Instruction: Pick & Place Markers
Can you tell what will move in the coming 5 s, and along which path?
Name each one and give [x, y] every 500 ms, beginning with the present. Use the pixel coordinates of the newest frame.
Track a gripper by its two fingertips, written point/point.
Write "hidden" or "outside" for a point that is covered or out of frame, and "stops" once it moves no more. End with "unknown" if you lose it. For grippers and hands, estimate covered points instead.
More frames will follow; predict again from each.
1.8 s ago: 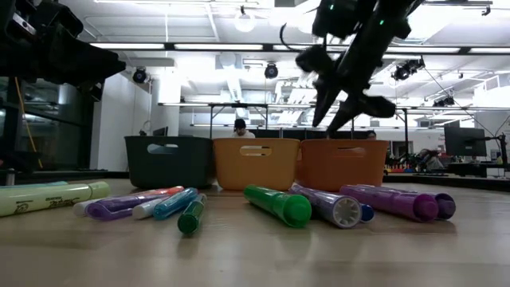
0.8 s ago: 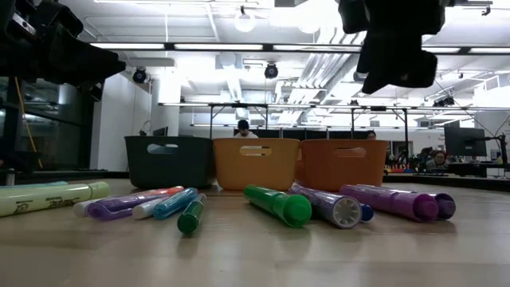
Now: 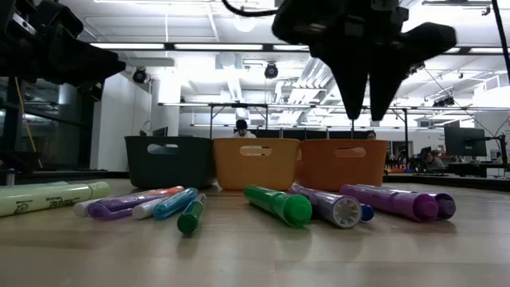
dark purple marker: [405, 199] [405, 199] [409, 199] [412, 199] [416, 199] [407, 187] [399, 174] [355, 146] [288, 107] [262, 125] hidden
robot's right gripper: [358, 122]/[378, 123] [379, 165]/[404, 165] [384, 191]/[408, 189] [390, 212]/[414, 210] [393, 221]/[411, 220] [400, 221]/[409, 220] [387, 193]/[396, 193] [321, 136]/[329, 138] [263, 99]/[270, 103] [252, 123]/[258, 126] [252, 144]/[259, 147]

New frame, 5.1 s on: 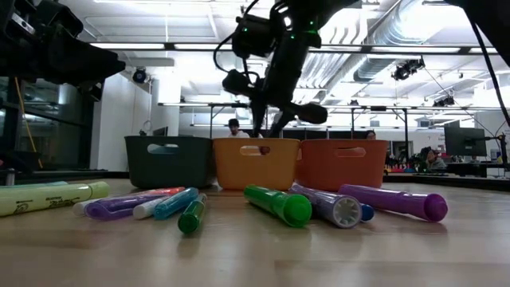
magenta marker: [392, 201] [392, 201] [392, 201] [392, 201] [392, 201] [392, 201] [392, 201] [392, 201] [392, 201] [398, 201] [390, 188]
robot's right gripper: [255, 145]/[262, 148] [259, 147]/[267, 149] [258, 146]/[266, 149] [248, 129]/[266, 136] [302, 112]/[324, 116] [352, 121]/[382, 120] [360, 166]/[393, 162] [355, 217]/[391, 215] [373, 235]/[400, 232] [383, 233]/[393, 232] [370, 203]/[379, 202]

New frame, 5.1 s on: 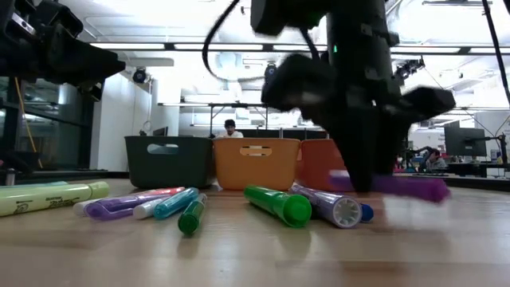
magenta marker: [388, 185] [329, 137] [275, 112] [265, 112] hidden hidden hidden hidden hidden hidden hidden
dark green Expo marker: [192, 214] [192, 214] [192, 214] [193, 214] [206, 213] [234, 212] [262, 211] [268, 211] stops
translucent teal pen: [175, 203] [175, 203] [175, 203] [176, 203] [179, 203] [184, 204] [189, 204] stops
white pen: [158, 206] [158, 206] [158, 206] [158, 206] [162, 206] [168, 206] [173, 206] stops
robot's right gripper: [362, 188]/[371, 188] [306, 142]/[315, 144] [252, 106]/[259, 109] [252, 121]/[258, 123] [252, 156]/[258, 157] [258, 161]/[269, 163] [254, 153]/[269, 157] [253, 128]/[271, 133] [261, 117]/[280, 124] [294, 121]/[316, 125] [306, 168]/[332, 171]

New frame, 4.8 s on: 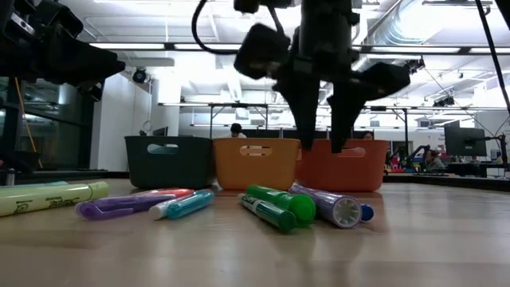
thin blue-capped marker: [344, 204] [344, 204] [347, 204] [351, 204] [354, 204] [367, 204] [373, 200] [348, 180] [304, 158] [248, 135] [192, 112]
robot's right gripper: [308, 150]/[333, 153] [310, 185]/[336, 188] [308, 205]/[334, 207] [322, 225]/[342, 225] [332, 226]/[345, 225] [340, 226]/[343, 226] [338, 214]/[340, 214] [312, 184]/[314, 184] [261, 136]/[263, 137] [214, 101]/[215, 101] [193, 100]/[194, 101]

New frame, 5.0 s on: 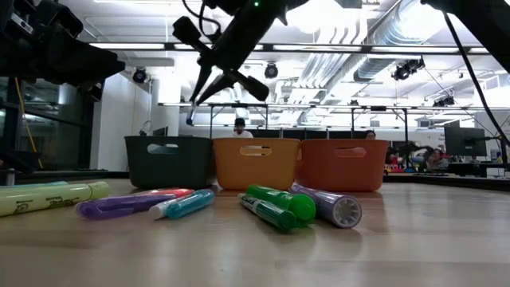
thin blue-capped marker: [192, 112] [185, 135] [182, 143] hidden hidden hidden hidden hidden hidden hidden hidden
lavender marker: [324, 204] [324, 204] [324, 204] [324, 204] [324, 204] [324, 204] [324, 204] [324, 204] [324, 204] [324, 204] [354, 203]
robot's right gripper: [193, 100]/[194, 101] [188, 117]/[189, 117] [186, 130]/[189, 132] [185, 129]/[190, 132] [182, 121]/[193, 129] [189, 103]/[205, 114] [227, 111]/[248, 118] [256, 141]/[282, 146] [261, 177]/[288, 182] [264, 206]/[292, 209] [275, 224]/[298, 225]

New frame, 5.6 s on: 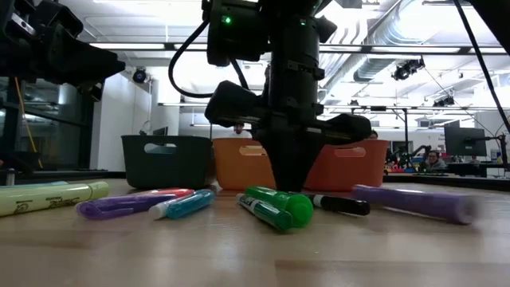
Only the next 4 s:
thin black-capped marker: [324, 203] [324, 203] [326, 203] [296, 170] [255, 150] [213, 131] [180, 116] hidden hidden
lavender marker: [414, 202] [488, 197] [507, 191] hidden hidden hidden hidden hidden hidden
robot's right gripper: [291, 226]/[294, 226] [287, 226]/[290, 226] [281, 210]/[284, 210] [257, 165]/[260, 165] [211, 102]/[213, 103] [188, 86]/[189, 86] [179, 112]/[180, 113] [183, 121]/[188, 123] [180, 119]/[185, 122]

